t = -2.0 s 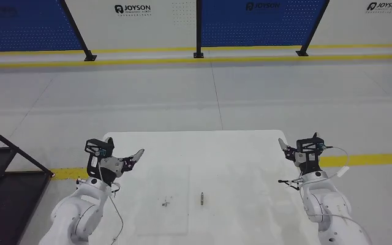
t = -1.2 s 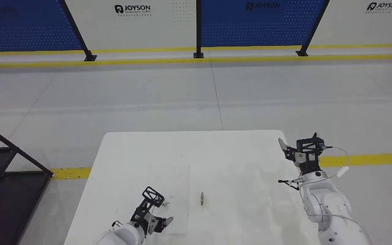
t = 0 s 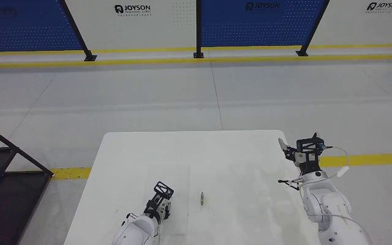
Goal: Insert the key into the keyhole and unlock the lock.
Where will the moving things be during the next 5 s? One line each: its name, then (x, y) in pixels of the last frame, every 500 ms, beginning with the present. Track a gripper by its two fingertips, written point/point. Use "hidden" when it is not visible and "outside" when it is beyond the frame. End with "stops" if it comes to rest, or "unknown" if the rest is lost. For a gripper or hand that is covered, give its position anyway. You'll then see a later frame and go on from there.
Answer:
small silver key: hidden hidden hidden hidden (161, 177) (153, 170) stops
brass padlock: (202, 198) (202, 198) (202, 198) (202, 198) (202, 198) (202, 198) (202, 198) (202, 198) (205, 193) (208, 186) (209, 181)
robot's left gripper: (159, 196)/(172, 206) (161, 197)/(170, 204) (165, 200)/(165, 200) (166, 197)/(167, 197) (164, 170)/(164, 170) (151, 167)/(152, 167) stops
robot's right gripper: (277, 139)/(317, 135) (277, 139)/(317, 135) (277, 139)/(317, 135) (277, 139)/(317, 135) (266, 146)/(303, 137) (208, 205)/(233, 177) (191, 213)/(217, 189) (193, 203)/(209, 190) (200, 186)/(200, 185) (204, 183)/(204, 182) (206, 179)/(206, 179)

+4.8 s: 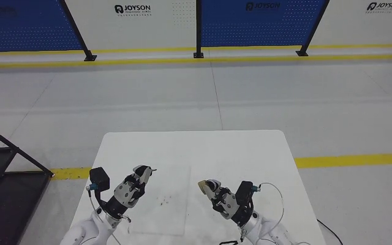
small silver key: (153, 170) (159, 173) (165, 178) (180, 179) (183, 175) (187, 175) (187, 173) (188, 172) (189, 171) stops
brass padlock: (208, 186) (208, 174) (203, 167) (202, 168) (202, 168) (202, 168) (202, 168) (201, 168) (201, 167) stops
robot's left gripper: (151, 167)/(152, 167) (160, 176)/(160, 176) (161, 174)/(161, 175) (177, 175)/(177, 175) (179, 172)/(180, 172) (183, 172)/(183, 173) (183, 171)/(184, 171) (185, 169)/(185, 169) (186, 167)/(187, 170) (177, 165)/(183, 183) (181, 168)/(183, 176)
robot's right gripper: (204, 184)/(204, 183) (201, 171)/(202, 170) (200, 164)/(200, 164) (199, 165)/(199, 165) (199, 165)/(199, 165) (199, 165)/(199, 165) (199, 165)/(199, 165) (199, 165)/(199, 164) (198, 164)/(198, 164) stops

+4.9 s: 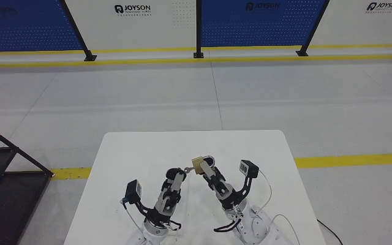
small silver key: (190, 169) (190, 170) (189, 170) (189, 172) (190, 173) (194, 173) (194, 174) (191, 176) stops
brass padlock: (203, 165) (200, 165) (198, 166) (198, 168) (199, 169) (204, 169) (204, 171) (199, 172) stops
robot's left gripper: (180, 168)/(182, 175) (183, 168)/(185, 175) (184, 169)/(184, 170) (186, 171)/(186, 171) (183, 167)/(188, 177) (177, 168)/(178, 189) (184, 175)/(184, 188) (186, 177)/(186, 185) (187, 180)/(187, 182) (188, 180)/(188, 180) (187, 178)/(187, 178)
robot's right gripper: (200, 161)/(200, 161) (198, 162)/(197, 162) (196, 163)/(196, 163) (192, 167)/(191, 167) (195, 166)/(195, 166) (202, 165)/(202, 165) (199, 168)/(199, 168) (195, 170)/(194, 170) (193, 172)/(193, 171) stops

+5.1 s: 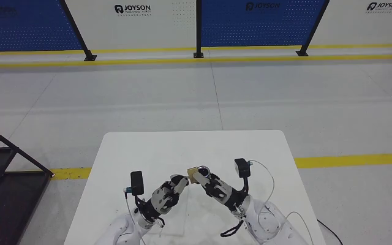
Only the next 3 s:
small silver key: (189, 178) (189, 178) (189, 178) (189, 179) (176, 198) (167, 212) (169, 211)
brass padlock: (198, 174) (198, 173) (198, 173) (197, 174) (180, 191) (168, 205) (171, 203)
robot's left gripper: (187, 178)/(187, 178) (188, 178)/(188, 179) (188, 179)/(189, 179) (179, 172)/(192, 189) (123, 169)/(147, 198) stops
robot's right gripper: (192, 173)/(192, 172) (193, 172)/(193, 171) (192, 172)/(193, 171) (195, 169)/(195, 168) (175, 192)/(175, 192) (164, 207)/(165, 207) (157, 207)/(176, 194)

